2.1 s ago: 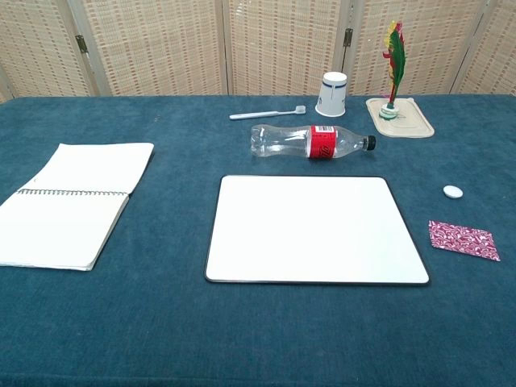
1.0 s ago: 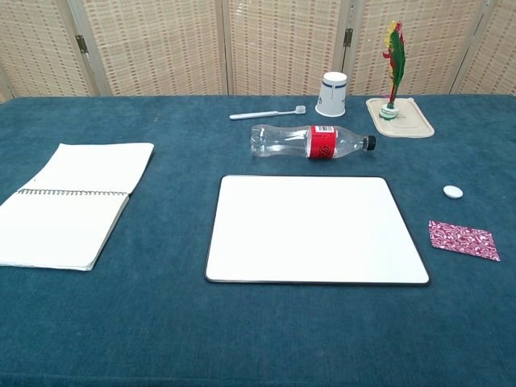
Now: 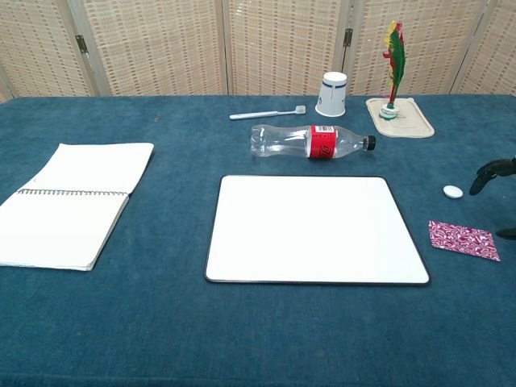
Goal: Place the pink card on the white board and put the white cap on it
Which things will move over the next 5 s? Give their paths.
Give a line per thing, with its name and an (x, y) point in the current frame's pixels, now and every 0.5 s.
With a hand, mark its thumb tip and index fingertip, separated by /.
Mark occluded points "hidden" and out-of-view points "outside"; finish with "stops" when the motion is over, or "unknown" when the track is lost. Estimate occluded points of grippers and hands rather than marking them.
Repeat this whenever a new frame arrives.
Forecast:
pink patterned card: (464, 240) (464, 240) (464, 240) (464, 240) (464, 240) (464, 239) (464, 231) (442, 206) (374, 205) (348, 217) (348, 217)
robot hand: (497, 234)/(472, 193) (485, 243)/(458, 202) (481, 252)/(455, 213) (478, 255)/(454, 218) (476, 258)/(454, 223) (477, 256)/(456, 224) (478, 246)/(458, 218) (461, 221)/(441, 193) (388, 217)/(371, 188) (371, 220)/(351, 180) (423, 192)/(403, 149)

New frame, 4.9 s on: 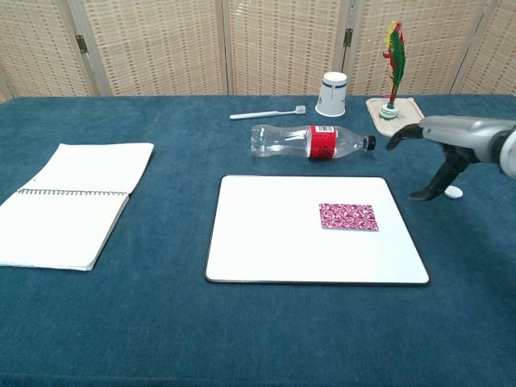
white round cap: (453, 192) (453, 192) (453, 192) (453, 192) (453, 192) (448, 190) (411, 190) (355, 206) (353, 212) stops
robot hand: (410, 197)/(389, 148) (460, 181)/(447, 157) (459, 197)/(449, 177) (455, 198)/(447, 182) (456, 200)/(449, 185) (449, 196)/(445, 184) (414, 195)/(408, 183) (357, 213)/(350, 198) (362, 215)/(341, 172) (449, 202)/(421, 133) outside

